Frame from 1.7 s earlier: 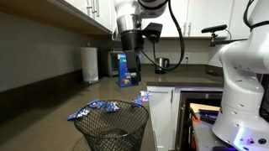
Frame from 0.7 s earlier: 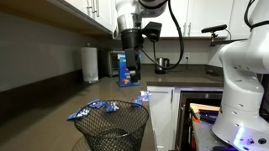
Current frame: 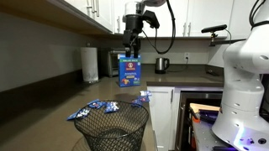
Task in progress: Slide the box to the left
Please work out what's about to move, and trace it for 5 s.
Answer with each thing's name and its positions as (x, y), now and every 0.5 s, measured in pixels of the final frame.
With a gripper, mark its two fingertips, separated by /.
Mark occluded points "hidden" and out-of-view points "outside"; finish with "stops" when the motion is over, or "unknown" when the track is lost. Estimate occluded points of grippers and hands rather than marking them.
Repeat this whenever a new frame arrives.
gripper: (136, 58)/(129, 58) (137, 47)/(130, 46) (137, 43)/(130, 41) (139, 44)/(131, 43) (142, 46)/(136, 45) (140, 45)/(136, 45) (140, 46)/(136, 46) (137, 48)/(133, 49) (136, 52)/(133, 53) (135, 55)/(133, 56) (135, 55)/(133, 56)

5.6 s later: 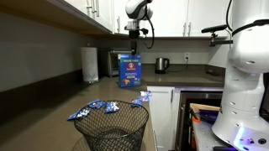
gripper: (135, 54)/(134, 55) (135, 53)/(133, 54) (135, 56)/(133, 57) (135, 58)/(134, 59) (134, 60)/(133, 61) (133, 62)/(133, 62) (133, 62)/(133, 62) (132, 63)/(131, 63) (130, 63)/(130, 63) (130, 61)/(130, 62) (131, 61)/(131, 61)

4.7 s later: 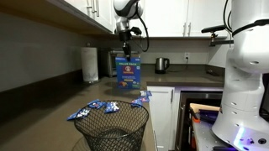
gripper: (130, 61)/(129, 61) (132, 61)/(132, 61) (134, 61)/(133, 62) (135, 62)/(135, 62) (136, 62)/(135, 62) (134, 61)/(134, 61) (136, 60)/(135, 61) (138, 61)/(136, 62) (137, 65)/(136, 65) stops

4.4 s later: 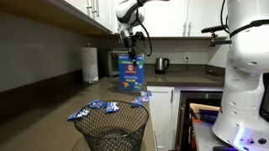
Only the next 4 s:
gripper: (136, 65)/(136, 65) (136, 65)/(136, 65) (134, 65)/(134, 65) (134, 65)/(133, 65) (134, 63)/(133, 63) (133, 60)/(131, 59) (133, 58)/(131, 57) (133, 56)/(132, 55) (134, 52)/(133, 51)

